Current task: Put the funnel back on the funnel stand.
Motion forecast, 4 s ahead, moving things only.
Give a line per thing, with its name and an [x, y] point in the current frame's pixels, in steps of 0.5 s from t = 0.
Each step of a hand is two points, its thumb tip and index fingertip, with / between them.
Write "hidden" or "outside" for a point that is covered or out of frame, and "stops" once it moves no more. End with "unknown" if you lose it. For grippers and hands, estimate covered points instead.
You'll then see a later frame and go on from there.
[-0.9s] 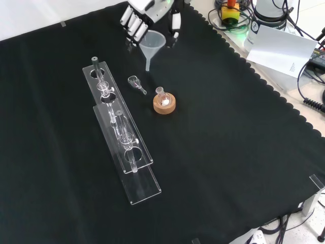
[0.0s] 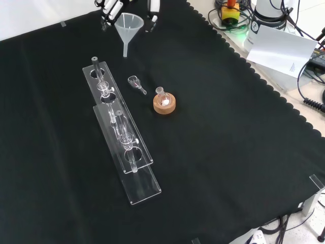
translucent plastic funnel: [128, 29] [113, 35] [101, 40] [97, 44] [96, 49] [97, 55] [95, 67] stops
white five-fingered robot hand: [148, 31]/[104, 29] [133, 36]/[88, 35] [121, 41]/[76, 40] [117, 45]/[72, 45] [115, 51]/[72, 52] [116, 55]/[73, 58] [115, 57]/[69, 59] [118, 52]/[71, 52] [131, 35]/[84, 30]

